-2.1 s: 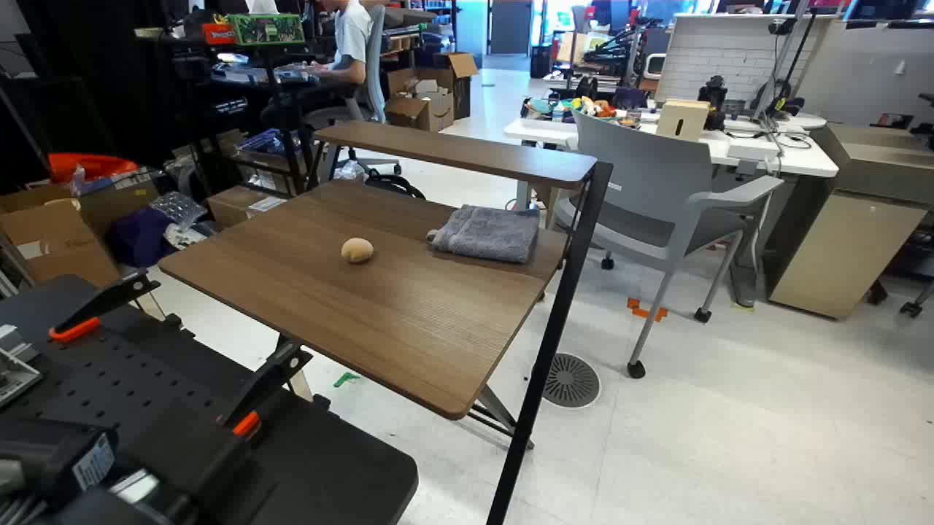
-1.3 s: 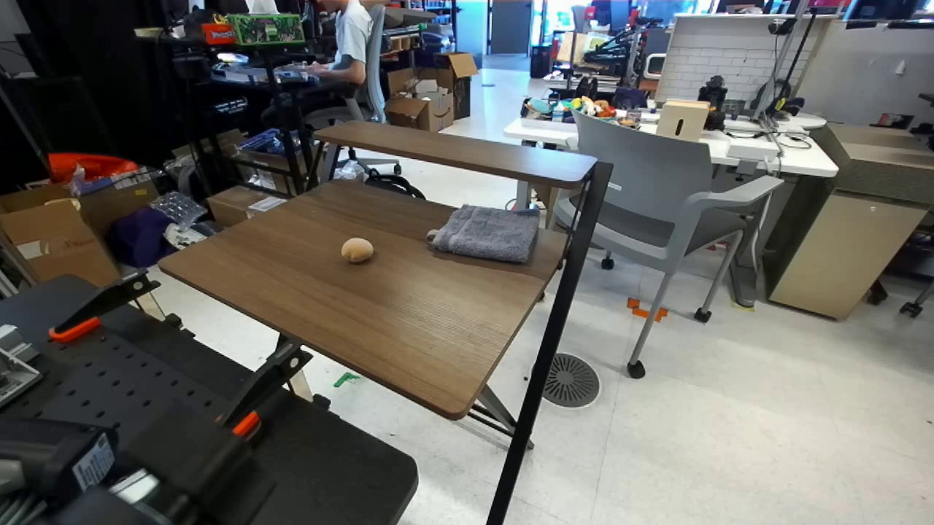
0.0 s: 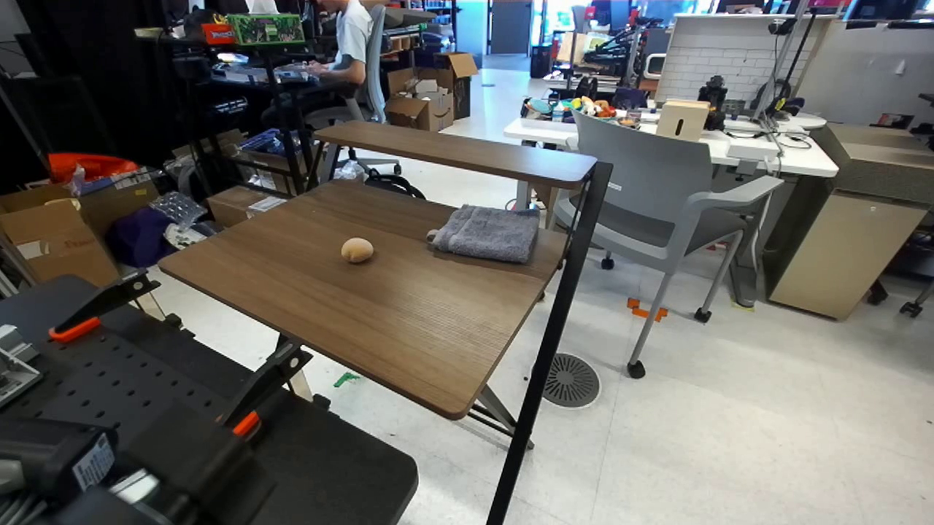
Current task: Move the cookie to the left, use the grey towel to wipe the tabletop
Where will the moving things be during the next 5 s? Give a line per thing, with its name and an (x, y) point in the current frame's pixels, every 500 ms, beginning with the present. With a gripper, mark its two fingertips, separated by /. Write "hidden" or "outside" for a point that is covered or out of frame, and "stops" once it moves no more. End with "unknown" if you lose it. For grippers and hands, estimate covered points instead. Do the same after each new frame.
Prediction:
gripper: outside outside outside outside (410, 40)/(357, 29) (406, 78)/(357, 64) (409, 89)/(363, 74) (388, 164)/(349, 147) (366, 216)/(330, 200) (374, 225)/(339, 211) (374, 225)/(339, 211)

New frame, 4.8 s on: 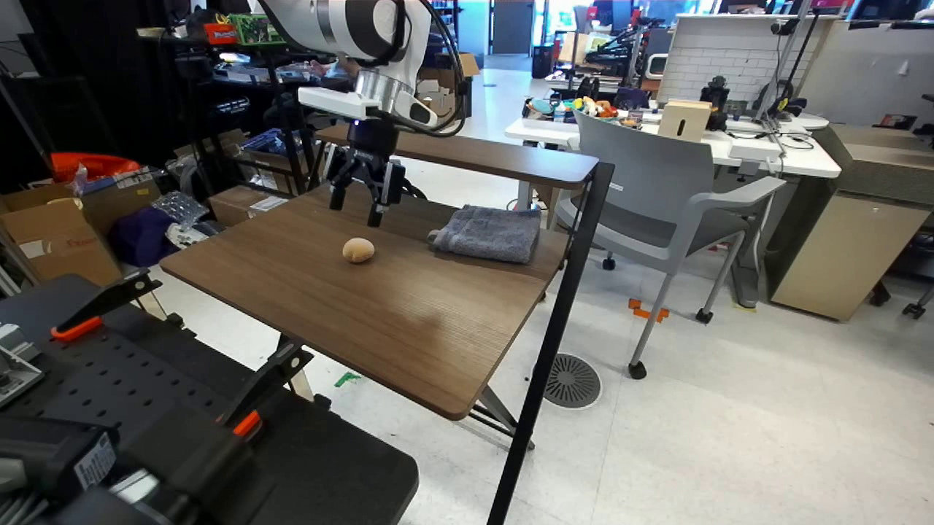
tan oval cookie: (358, 251) (358, 251) (358, 251) (358, 251) (355, 250) (350, 250) (347, 249) (339, 251) (337, 256) (340, 265) (340, 268)
gripper: (374, 225)/(339, 211) (374, 225)/(339, 211) (374, 225)/(339, 211) (392, 224)/(363, 210) (378, 236)/(352, 222) (376, 248)/(351, 233) (367, 261)/(347, 248) (358, 258)/(351, 254) (349, 240)/(349, 240) (352, 253)/(338, 244) (357, 256)/(330, 244)

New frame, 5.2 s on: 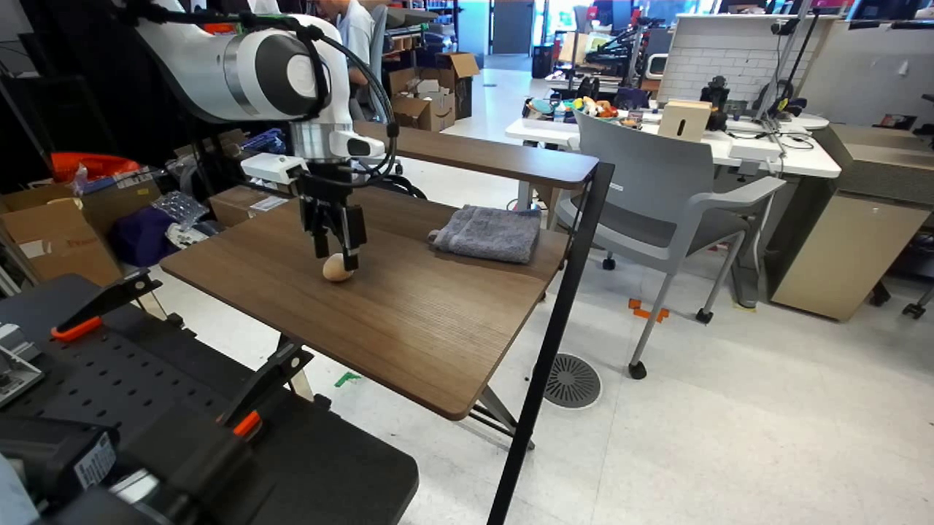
tan oval cookie: (340, 268) (341, 268) (341, 267) (342, 266) (343, 264) (340, 252) (320, 201) (325, 205) (321, 213) (334, 217) (339, 220)
gripper: (353, 267)/(325, 256) (340, 284)/(321, 277) (341, 283)/(322, 276) (360, 280)/(332, 270) (353, 280)/(340, 275) (350, 275)/(347, 274) (327, 217)/(324, 216) (329, 219)/(326, 218) (326, 229)/(320, 226) (342, 216)/(317, 210) (371, 191)/(338, 188)

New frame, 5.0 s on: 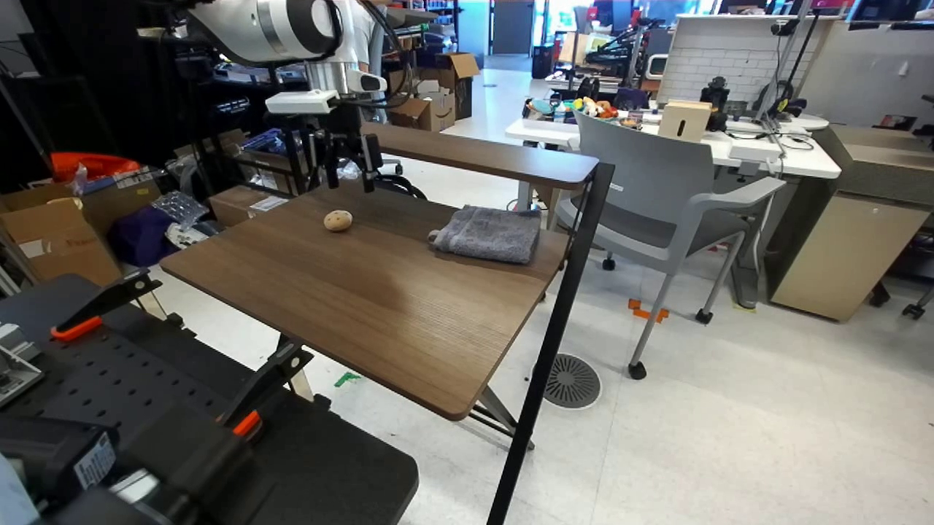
grey towel: (486, 233) (486, 233) (486, 233) (486, 233) (486, 233) (486, 235) (486, 235) (478, 235) (444, 238) (388, 250) (334, 261)
gripper: (371, 191)/(338, 188) (416, 202)/(387, 198) (453, 209)/(428, 195) (464, 227)/(444, 209) (485, 230)/(467, 211) (473, 250)/(457, 230) (472, 253)/(455, 233) (471, 254)/(453, 233) (434, 269)/(411, 249) (378, 286)/(348, 268) (330, 298)/(294, 283)

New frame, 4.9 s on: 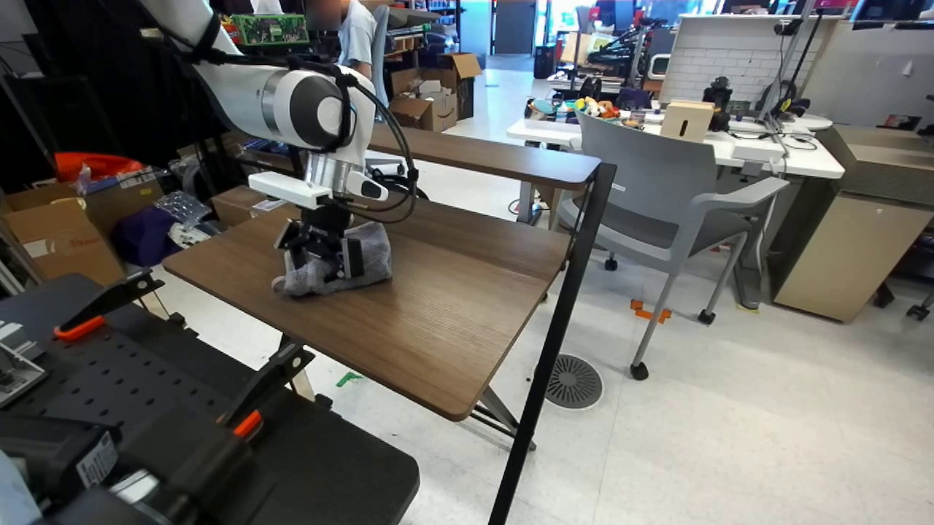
tan oval cookie: hidden hidden (327, 213) (327, 213) (331, 211) (348, 207) stops
grey towel: (334, 261) (330, 259) (292, 249) (266, 244) (282, 244) (308, 245) (311, 241) (312, 239) (314, 237) stops
gripper: (331, 297)/(294, 283) (331, 297)/(294, 282) (290, 284)/(246, 278) (273, 273)/(227, 272) (286, 274)/(244, 273) (308, 274)/(272, 269) (309, 269)/(273, 264) (311, 251)/(275, 245) (311, 231)/(274, 221) (315, 239)/(282, 228) (323, 256)/(292, 247)

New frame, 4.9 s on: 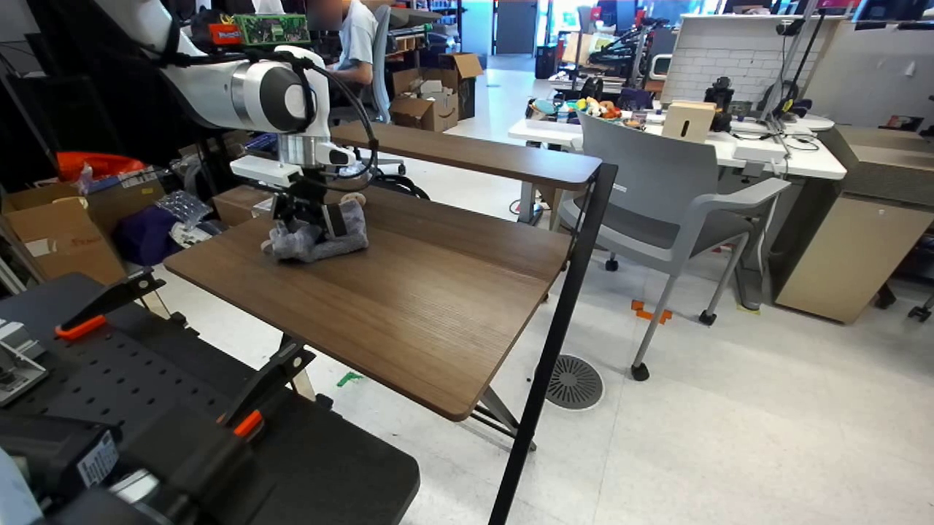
grey towel: (317, 232) (317, 232) (319, 231) (331, 232) (369, 245) (391, 257) (423, 266) (466, 272) (500, 280) (473, 306) (403, 306)
gripper: (323, 256)/(291, 247) (323, 256)/(292, 247) (323, 256)/(292, 247) (332, 255)/(304, 244) (364, 271)/(342, 252) (397, 291)/(378, 267) (409, 284)/(392, 259) (474, 284)/(464, 257) (491, 305)/(477, 276) (478, 332)/(445, 307) (421, 343)/(376, 325)

